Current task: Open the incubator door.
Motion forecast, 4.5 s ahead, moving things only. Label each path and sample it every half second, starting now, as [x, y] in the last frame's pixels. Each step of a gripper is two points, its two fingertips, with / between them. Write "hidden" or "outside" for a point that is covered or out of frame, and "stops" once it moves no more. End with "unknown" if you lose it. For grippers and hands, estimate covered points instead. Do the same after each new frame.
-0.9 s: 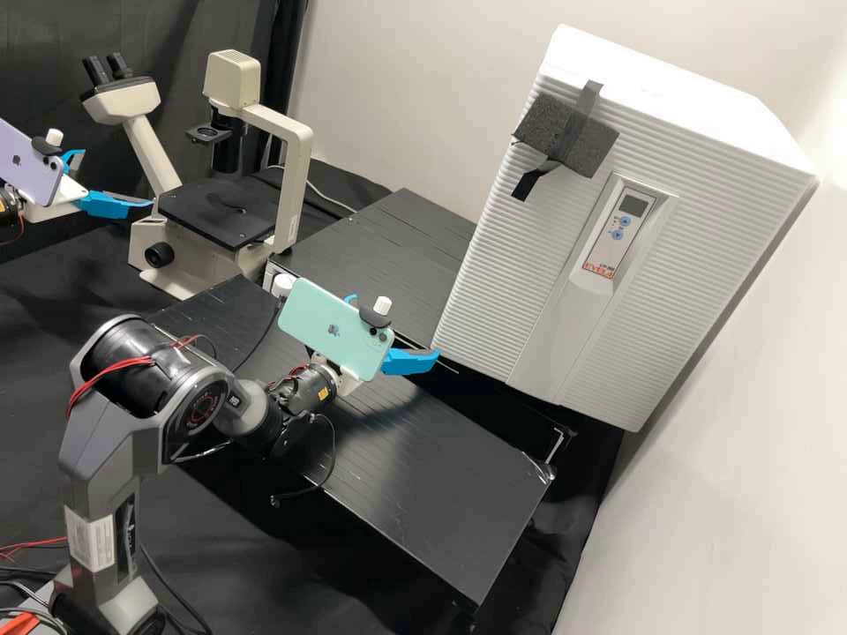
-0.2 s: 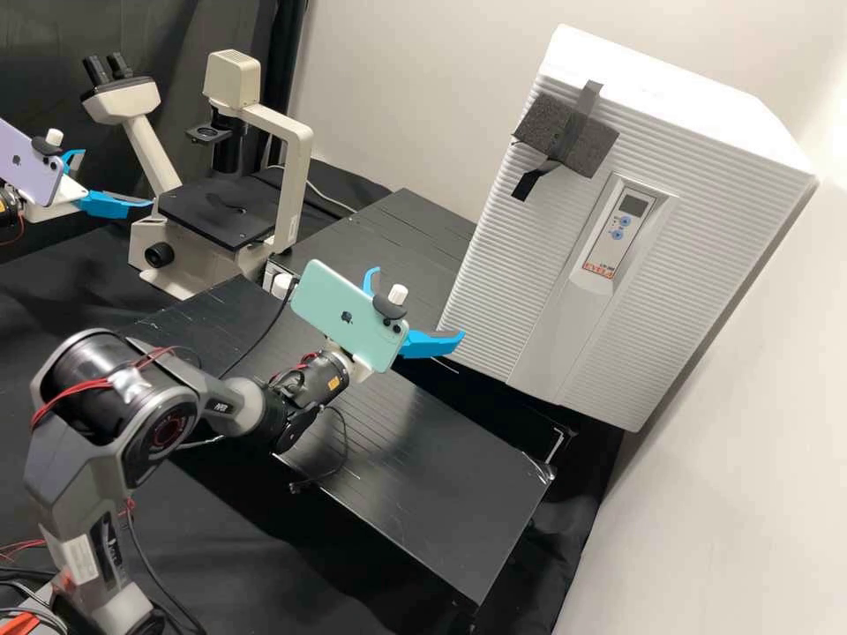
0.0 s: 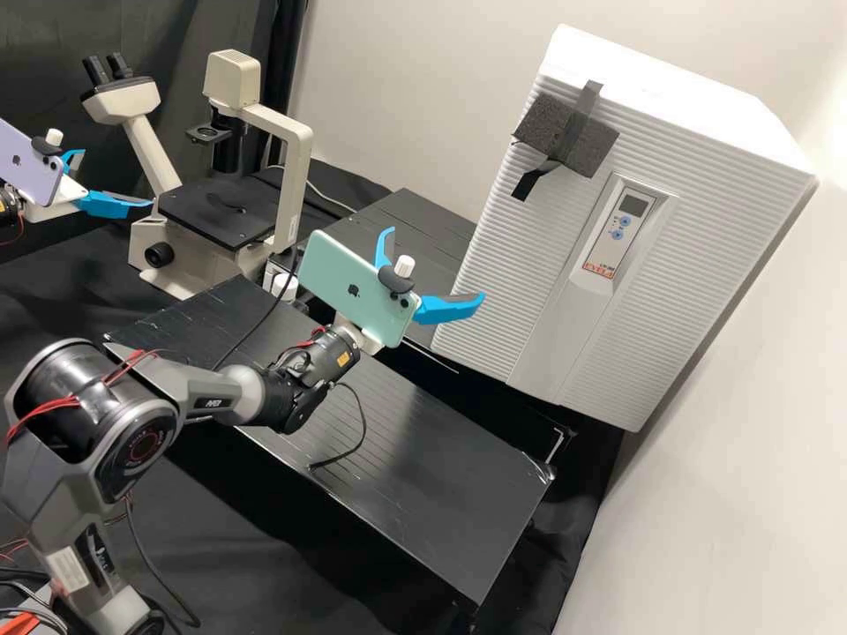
white ribbed incubator door: [611, 251] [611, 251] [611, 251] [611, 251] [611, 251] [611, 251] [611, 252] [611, 253] [613, 261] [626, 291]
robot's right gripper: [478, 302]/[389, 237] [520, 280]/[436, 210] [547, 295]/[468, 218] [539, 279]/[489, 230] [537, 274]/[485, 226] [530, 271]/[478, 224] [529, 270]/[477, 224] [527, 274]/[473, 229] [522, 291]/[465, 244] [524, 340]/[472, 275]

